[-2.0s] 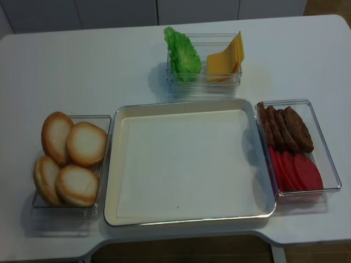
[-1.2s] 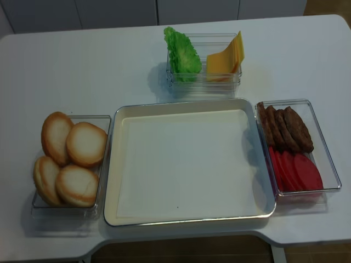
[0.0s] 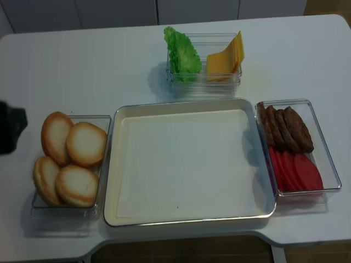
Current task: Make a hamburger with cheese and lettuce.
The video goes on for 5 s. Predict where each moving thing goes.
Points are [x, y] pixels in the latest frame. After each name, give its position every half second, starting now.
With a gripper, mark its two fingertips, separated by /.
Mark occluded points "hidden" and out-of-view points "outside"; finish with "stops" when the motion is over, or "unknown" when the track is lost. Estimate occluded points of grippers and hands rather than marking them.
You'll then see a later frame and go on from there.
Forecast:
bottom bun half: [58, 139] [58, 139] [58, 139] [58, 139] [58, 139] [58, 139] [57, 138] [57, 137] [55, 134] [52, 128] [56, 118]
black robot gripper: [22, 129]/[0, 149] [43, 94]/[11, 103] [57, 110]/[25, 116] [65, 124]/[35, 130] [67, 131]/[42, 135] [63, 133]/[46, 136] [60, 134]/[48, 136] [58, 133]/[47, 134] [54, 130]/[45, 131] [50, 124]/[41, 124] [54, 113]/[44, 114]

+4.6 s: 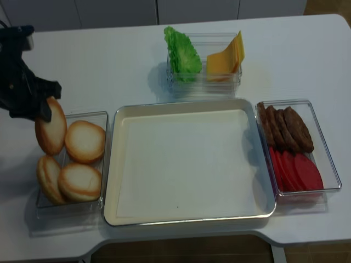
bottom bun half: [51, 125] [58, 116] [64, 106] [110, 95] [148, 90] [171, 112] [188, 118] [197, 123] [195, 136] [192, 146] [190, 151]
black robot gripper: [49, 122]/[40, 122] [55, 111]/[45, 112] [60, 100]/[50, 103] [105, 87]/[95, 92] [142, 82]/[134, 89] [165, 102]/[157, 108] [181, 110]/[174, 117] [191, 114]/[184, 123] [189, 127]/[182, 135] [187, 137]/[180, 145] [185, 142]/[178, 148]

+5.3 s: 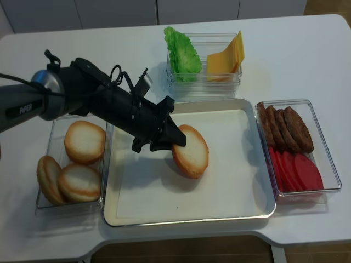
bottom bun half: [190, 151] [189, 152] [188, 154] [187, 154] [186, 157] stops
black robot gripper: [185, 142]/[178, 148] [186, 141]/[176, 150] [189, 138]/[173, 153] [186, 135]/[171, 151] [175, 138]/[158, 149] [150, 142]/[132, 150] [116, 147]/[99, 153] [82, 152]/[66, 156] [47, 200]/[28, 214] outside outside

